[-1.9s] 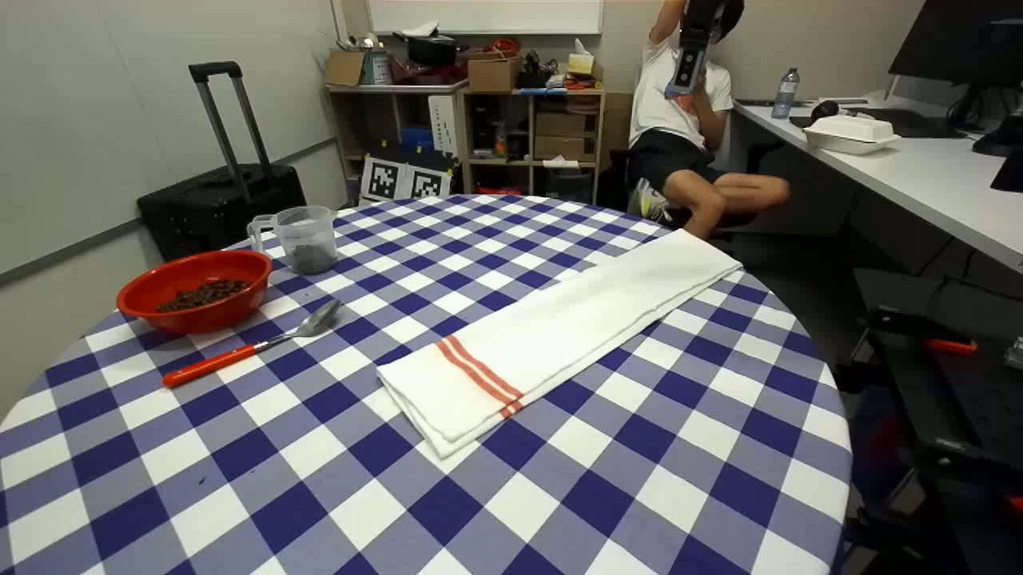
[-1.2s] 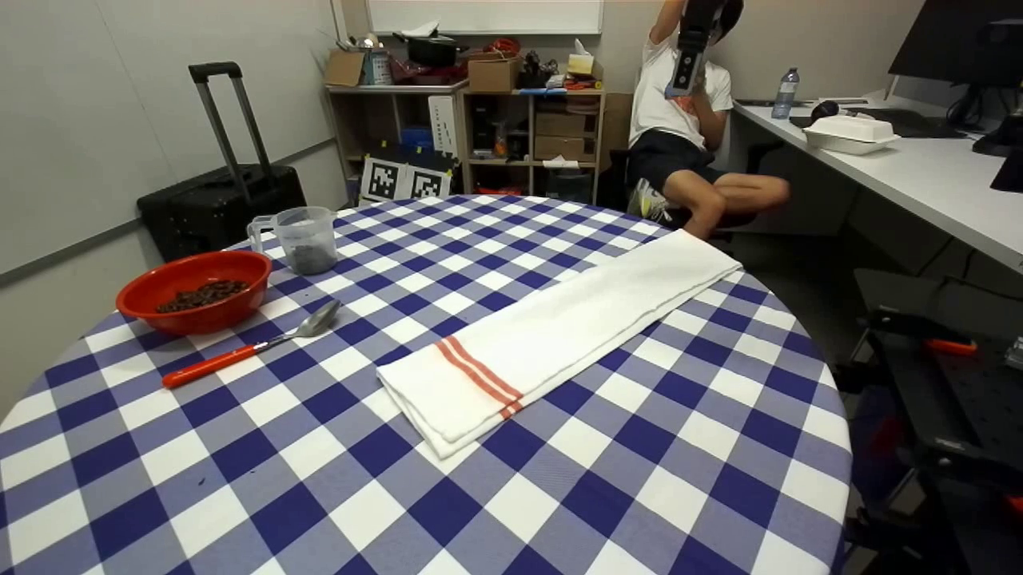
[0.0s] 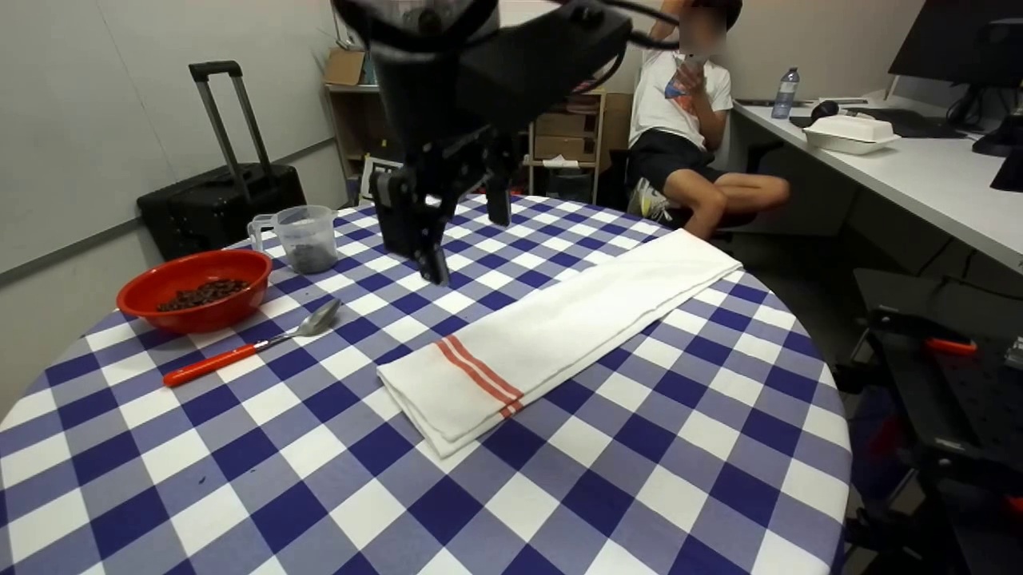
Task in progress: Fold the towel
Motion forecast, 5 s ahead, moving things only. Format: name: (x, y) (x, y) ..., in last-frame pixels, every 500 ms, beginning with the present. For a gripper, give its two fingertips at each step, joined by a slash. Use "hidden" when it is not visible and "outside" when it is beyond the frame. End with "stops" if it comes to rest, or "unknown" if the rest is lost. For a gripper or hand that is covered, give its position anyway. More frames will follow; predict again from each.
white towel with red stripes: (559, 331) (559, 331) (559, 331) (560, 331) (541, 337) (467, 362) (415, 367) (427, 316) (438, 266) (473, 238) (535, 233)
gripper: (496, 225)/(439, 280) (442, 294)/(383, 357) (434, 326)/(379, 385) (420, 352)/(387, 388) (391, 371)/(388, 374) (313, 360)/(309, 363) (94, 331)/(86, 335) (32, 161)/(23, 164) (236, 34)/(232, 37) outside outside

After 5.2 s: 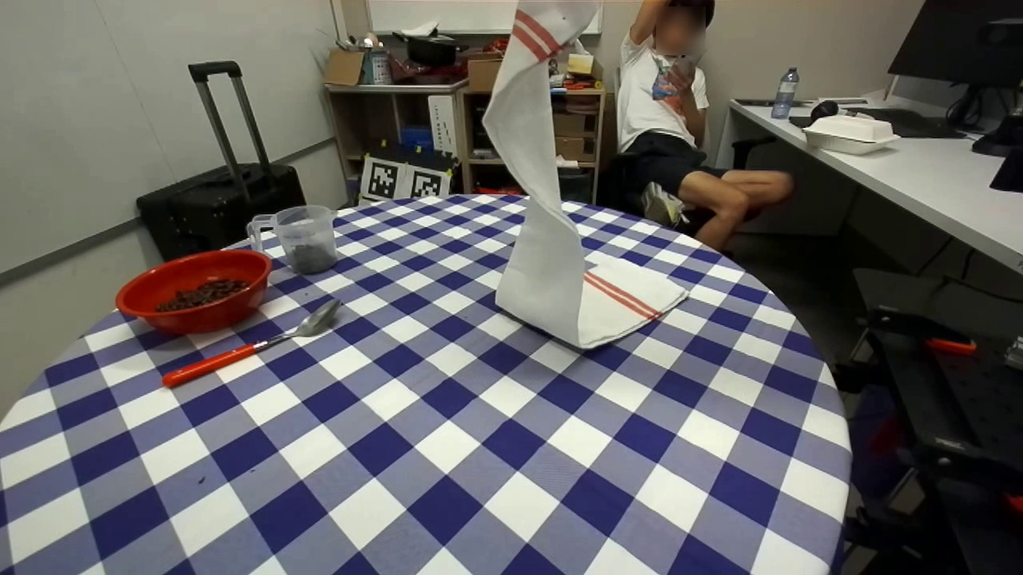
white towel with red stripes: (559, 232) (584, 222) (598, 216) (622, 205) (621, 219) (619, 235) (617, 251) (615, 262) (614, 273) stops
gripper: outside outside outside outside outside (645, 51)/(645, 53) (567, 114)/(568, 117) (540, 147)/(541, 149) (543, 201)/(544, 203) (538, 233)/(540, 235) (544, 228)/(545, 230)

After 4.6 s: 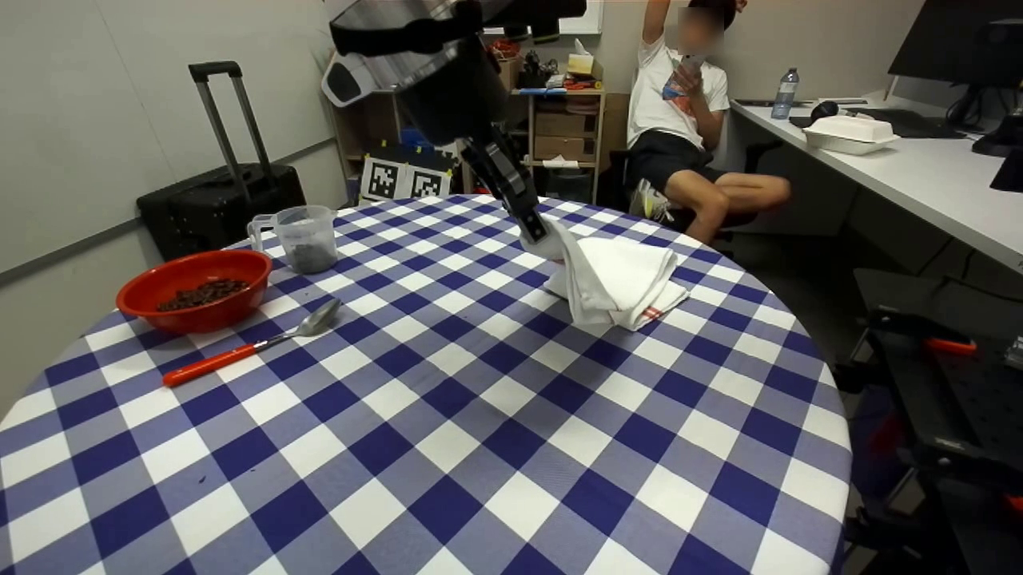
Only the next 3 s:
gripper: (538, 235)/(539, 237) (544, 220)/(546, 222) (561, 188)/(563, 189) (591, 173)/(592, 175) (608, 212)/(611, 216) (603, 225)/(623, 249) (570, 188)/(583, 227)

